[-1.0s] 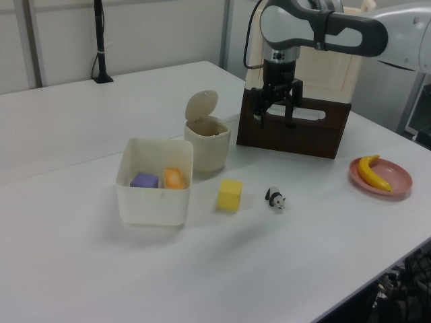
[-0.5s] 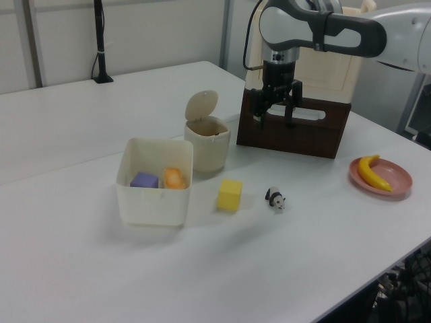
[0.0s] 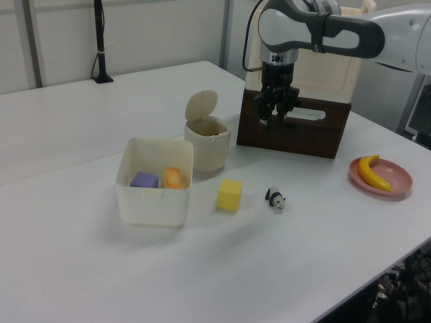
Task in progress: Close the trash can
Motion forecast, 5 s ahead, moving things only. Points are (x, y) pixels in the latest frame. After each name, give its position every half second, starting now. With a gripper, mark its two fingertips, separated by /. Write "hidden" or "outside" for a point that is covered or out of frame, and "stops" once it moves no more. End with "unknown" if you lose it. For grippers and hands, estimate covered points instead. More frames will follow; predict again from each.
cream trash can lid: (201, 106) (201, 106) (201, 106) (201, 106) (202, 107) (204, 115) (206, 121) (207, 124) stops
gripper: (280, 127)/(266, 131) (264, 126)/(264, 126) (237, 111)/(237, 111) (213, 88)/(213, 88) (208, 83)/(208, 83) (215, 102)/(215, 103) (221, 121)/(221, 121) (221, 131)/(221, 131) (220, 130)/(220, 130) (216, 125)/(216, 125) (215, 130)/(215, 130)

